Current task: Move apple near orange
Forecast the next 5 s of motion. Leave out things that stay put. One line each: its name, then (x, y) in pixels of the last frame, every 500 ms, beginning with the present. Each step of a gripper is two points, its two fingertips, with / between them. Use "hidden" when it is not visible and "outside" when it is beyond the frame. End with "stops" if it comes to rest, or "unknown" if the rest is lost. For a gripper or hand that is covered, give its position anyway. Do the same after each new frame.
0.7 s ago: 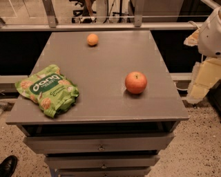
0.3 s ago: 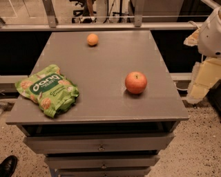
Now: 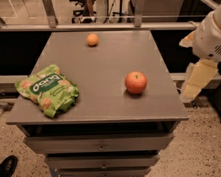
red apple: (136, 83) (136, 83) (136, 81) (136, 77) (136, 73) (136, 63) (136, 52) (130, 45) (124, 37) (116, 37) (111, 38)
robot gripper: (185, 100)/(181, 44) (155, 97)/(158, 51) (142, 93)/(147, 57) (138, 89)/(143, 61) (134, 84)/(138, 66) (135, 74)/(139, 56) (135, 64)/(139, 45) (129, 56)/(133, 39) (122, 48)/(127, 33) (114, 47)/(119, 32) (108, 47)/(113, 34)

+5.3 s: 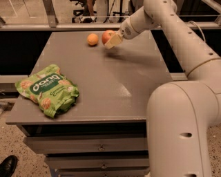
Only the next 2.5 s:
red apple: (109, 38) (107, 40) (105, 40) stops
robot gripper: (107, 47)/(112, 34) (104, 48)/(109, 35) (103, 49)/(108, 35) (102, 50)/(108, 35) (100, 51)/(109, 31) (116, 45)/(126, 27)

